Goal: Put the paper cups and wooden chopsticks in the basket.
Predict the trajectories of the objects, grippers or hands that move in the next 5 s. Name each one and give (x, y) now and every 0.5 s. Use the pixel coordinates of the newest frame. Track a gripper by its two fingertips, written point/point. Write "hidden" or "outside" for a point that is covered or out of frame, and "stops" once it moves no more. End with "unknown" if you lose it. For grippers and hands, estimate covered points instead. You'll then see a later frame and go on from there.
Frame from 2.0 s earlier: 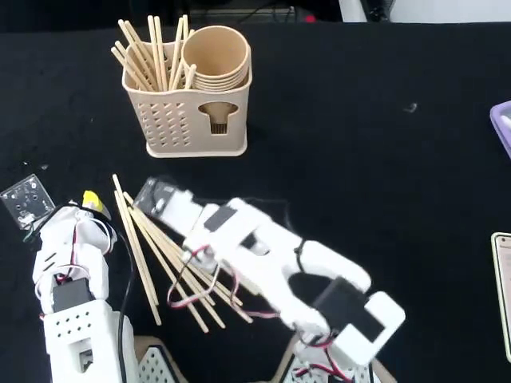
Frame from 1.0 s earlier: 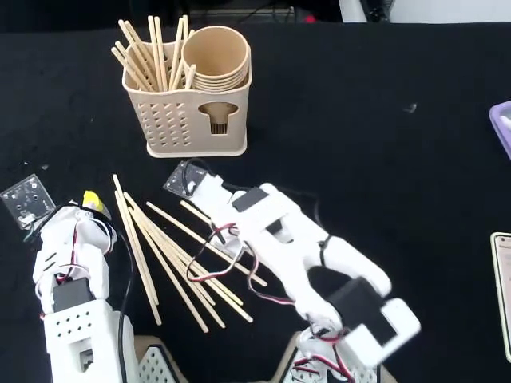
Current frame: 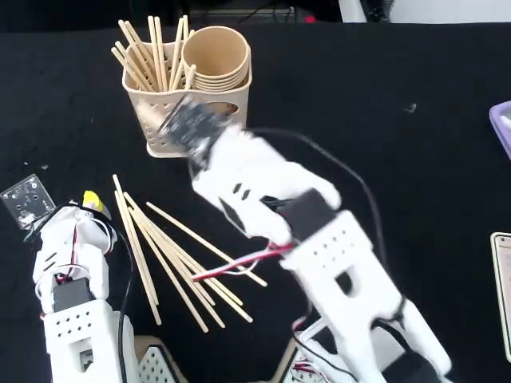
wooden chopstick: (209, 165) (152, 36) (143, 49) (150, 77) (150, 77) (149, 77) (149, 77) (149, 77) (149, 77) (149, 77) hidden
wooden chopstick: (208, 168) (148, 38) (141, 52) (147, 82) (147, 83) (147, 84) (147, 85) (147, 85) (147, 85) (147, 85) hidden
wooden chopstick: (188, 255) (188, 255) (188, 255) (188, 255) (188, 255) (188, 255) (194, 254) (207, 251) stops
wooden chopstick: (176, 267) (176, 267) (176, 267) (176, 267) (176, 267) (176, 267) (193, 253) (222, 211) (191, 133) (139, 49) (143, 55)
wooden chopstick: (169, 248) (169, 248) (169, 248) (169, 248) (169, 248) (169, 248) (185, 238) (212, 203) (184, 124) (137, 40) (144, 50)
left gripper: (86, 191)/(82, 194) (86, 191)/(82, 194) (86, 191)/(82, 194) (83, 192)/(79, 195) (69, 197)/(65, 200) (55, 201)/(52, 205) (47, 204)/(43, 208) (49, 203)/(45, 207) (59, 199)/(55, 203) (73, 194)/(69, 198) (74, 194)/(70, 198)
right gripper: (200, 164)/(208, 157) (133, 27)/(146, 15) (114, 13)/(127, 4) (134, 39)/(157, 30) (151, 130)/(170, 118) (167, 221)/(182, 206) (192, 259)/(202, 246) (217, 214)/(223, 206) (186, 134)/(194, 126) (115, 29)/(126, 20) (109, 16)/(126, 6)

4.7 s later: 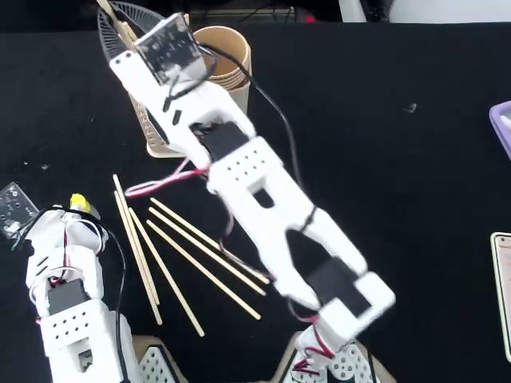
wooden chopstick: (134, 43) (149, 64) (150, 79) stops
wooden chopstick: (133, 37) (151, 59) (159, 73) stops
left gripper: (74, 194)/(70, 198) (74, 194)/(70, 198) (74, 194)/(70, 198) (84, 183)/(77, 186) (132, 215)/(112, 215) (148, 231)/(120, 233) (153, 240)/(118, 245) (156, 238)/(115, 247) (155, 226)/(115, 236) (136, 217)/(99, 234) (140, 223)/(106, 240)
right gripper: (99, 10)/(110, 2) (116, 20)/(137, 9) (143, 39)/(168, 26) (234, 114)/(255, 105) (273, 197)/(287, 191) (278, 214)/(289, 210) stops

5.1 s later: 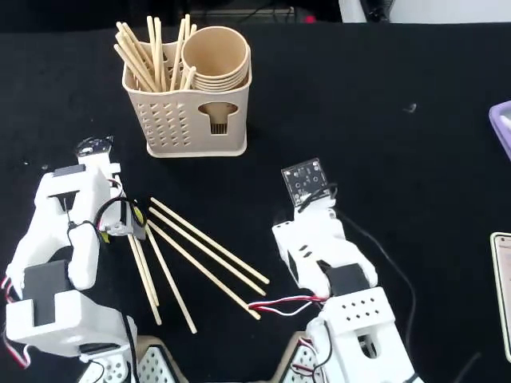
wooden chopstick: (137, 239) (129, 236) (89, 199) (53, 128) (93, 87) (133, 45) (149, 45) (150, 73) (150, 95) stops
wooden chopstick: (137, 258) (125, 255) (88, 219) (59, 149) (97, 104) (135, 58) (150, 56) (150, 83) (150, 105) stops
left gripper: (142, 224)/(109, 241) (132, 227)/(113, 234) (90, 193)/(81, 196) (54, 120)/(45, 124) (95, 70)/(85, 72) (137, 20)/(126, 21) (137, 42)/(125, 43) (108, 111)/(95, 115) (92, 174)/(79, 180) (119, 204)/(109, 209) (122, 204)/(113, 210)
right gripper: (279, 215)/(288, 212) (279, 215)/(288, 212) (279, 215)/(288, 212) (278, 215)/(288, 212) (278, 213)/(287, 210) (277, 211)/(287, 208) (277, 211)/(287, 207) (277, 211)/(287, 207) (278, 207)/(288, 204) (272, 201)/(284, 195) (228, 240)/(242, 226)

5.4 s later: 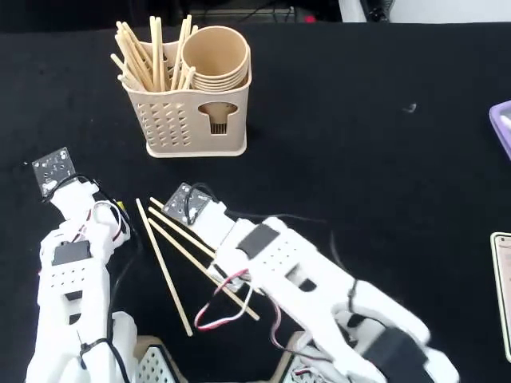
wooden chopstick: (210, 240) (210, 240) (209, 242) (204, 245) (204, 227) (189, 189) (133, 84) (141, 44) (147, 58) (153, 73) (156, 78)
wooden chopstick: (207, 251) (207, 251) (206, 251) (204, 249) (204, 231) (190, 194) (132, 90) (138, 48) (147, 60) (156, 71) (160, 75)
left gripper: (122, 204)/(113, 210) (123, 206)/(114, 211) (123, 207)/(115, 212) (123, 207)/(115, 212) (123, 207)/(115, 212) (123, 207)/(115, 212) (123, 207)/(115, 212) (122, 208)/(114, 212) (117, 208)/(109, 213) (113, 208)/(105, 213) (90, 213)/(83, 218)
right gripper: (215, 260)/(228, 242) (211, 259)/(224, 241) (208, 258)/(220, 242) (208, 254)/(214, 246) (208, 238)/(214, 229) (196, 205)/(202, 197) (141, 109)/(151, 100) (127, 52)/(140, 42) (150, 121)/(164, 108) (173, 190)/(188, 175) (175, 253)/(190, 233)

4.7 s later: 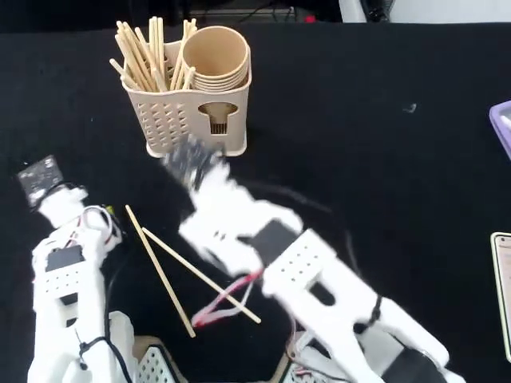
wooden chopstick: (201, 275) hidden (194, 290) (191, 278) (188, 262) hidden hidden (160, 144) (147, 69) (160, 39) (165, 66)
wooden chopstick: (161, 271) (161, 271) (163, 271) (171, 266) (179, 260) hidden hidden (155, 146) (144, 71) (158, 40) (173, 64)
left gripper: (111, 208)/(103, 213) (76, 216)/(69, 221) (69, 217)/(62, 223) stops
right gripper: (182, 217)/(197, 201) (170, 276)/(185, 254) (168, 286)/(185, 269) (171, 274)/(184, 261) (174, 260)/(183, 251) (175, 262)/(181, 254) (169, 240)/(175, 231) (154, 175)/(163, 166) (129, 62)/(144, 52) (134, 7)/(149, 4) (145, 0)/(170, 0)

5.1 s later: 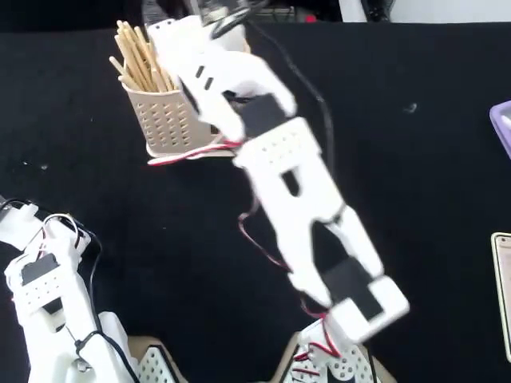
left gripper: (69, 216)/(63, 222) (87, 213)/(80, 216) (104, 210)/(97, 211) (134, 208)/(128, 208) (154, 228)/(148, 228) (153, 259)/(147, 259) stops
right gripper: (147, 0)/(174, 0) (210, 79)/(229, 79) (273, 159)/(284, 157) (282, 188)/(290, 186) (285, 221)/(293, 219) (294, 256)/(302, 254) stops

